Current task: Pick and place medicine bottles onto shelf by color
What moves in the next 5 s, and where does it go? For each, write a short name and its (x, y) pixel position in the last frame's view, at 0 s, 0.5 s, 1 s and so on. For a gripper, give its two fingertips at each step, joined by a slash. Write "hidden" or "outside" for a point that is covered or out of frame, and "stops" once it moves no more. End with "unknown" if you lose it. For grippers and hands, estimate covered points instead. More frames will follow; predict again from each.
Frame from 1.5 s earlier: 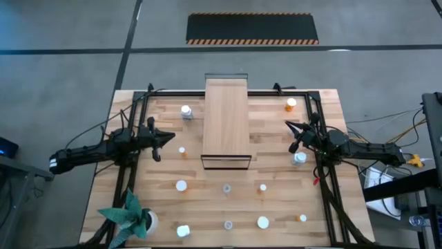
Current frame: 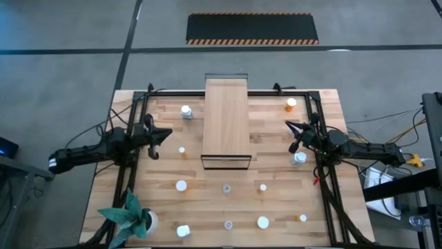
robot's left gripper: (175, 132)/(175, 133) (180, 134)/(180, 135) (188, 151)/(188, 151) (183, 167)/(183, 167) (182, 173)/(186, 181) (173, 175)/(183, 183) (175, 180)/(185, 187) (176, 182)/(187, 189) (178, 184)/(186, 190) (181, 184)/(186, 192) (183, 185)/(184, 188)

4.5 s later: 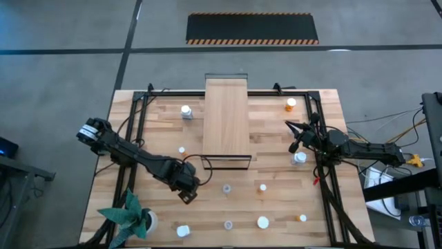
large orange pill bottle: hidden hidden (186, 189) hidden hidden hidden (200, 165) (205, 147) (208, 141) stops
robot's left gripper: (181, 184)/(186, 192) (183, 185)/(184, 188) (181, 182)/(182, 190) (185, 181)/(183, 194) (187, 181)/(183, 194) (187, 185)/(185, 194) (195, 173)/(194, 183) (203, 137)/(204, 147) (206, 132)/(207, 141) (206, 135)/(207, 144) (207, 136)/(207, 146)

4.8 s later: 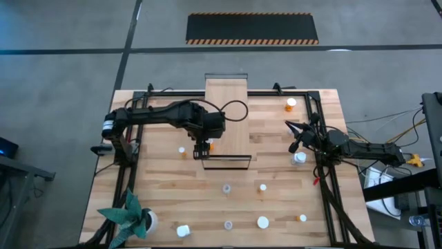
robot's left gripper: (206, 136)/(206, 146) (209, 136)/(209, 147) (211, 134)/(212, 145) (213, 126)/(214, 141) (218, 129)/(218, 136) (201, 131)/(201, 131) (186, 133)/(186, 133) (186, 136)/(186, 136) (191, 136)/(191, 136) (188, 134)/(188, 134) (188, 132)/(188, 132)
robot's right gripper: (283, 124)/(283, 124) (283, 124)/(283, 124) (283, 124)/(283, 124) (283, 124)/(283, 124) (283, 124)/(283, 124) (283, 124)/(283, 124) (283, 124)/(283, 124) (282, 126)/(282, 126) (285, 121)/(285, 121) (285, 119)/(287, 116) (290, 124)/(298, 121)

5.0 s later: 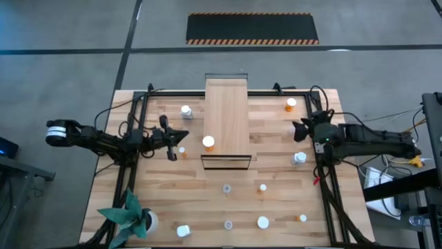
robot's right gripper: (290, 124)/(298, 121) (290, 130)/(302, 129) (289, 128)/(300, 127) (288, 128)/(296, 127) (284, 128)/(290, 127) (277, 123)/(281, 121) (253, 111)/(257, 107) (223, 120)/(225, 115) (213, 127)/(214, 121) (211, 130)/(211, 125) (210, 132)/(211, 125)

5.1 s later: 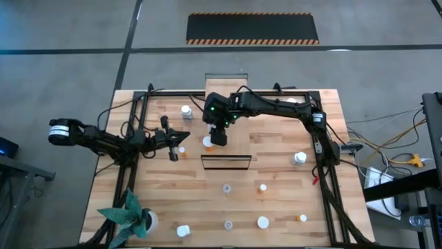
robot's right gripper: (210, 132)/(211, 124) (211, 129)/(212, 118) (220, 129)/(220, 128) (217, 131)/(217, 131) (215, 131)/(215, 131) (226, 125)/(226, 125) (251, 124)/(251, 124) (261, 152)/(261, 152) (261, 170)/(265, 165) (262, 182)/(270, 174) (262, 187)/(270, 181)

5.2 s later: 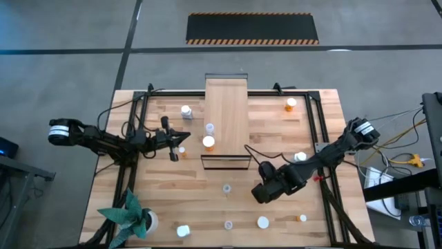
robot's right gripper: (258, 190)/(267, 182) (260, 190)/(267, 184) (261, 188)/(265, 185) (265, 181)/(268, 177) (259, 132)/(261, 128) (231, 109)/(231, 104) (224, 115)/(224, 111) (224, 120)/(224, 115) (222, 124)/(222, 118) (221, 122)/(221, 114) (241, 117)/(241, 117)

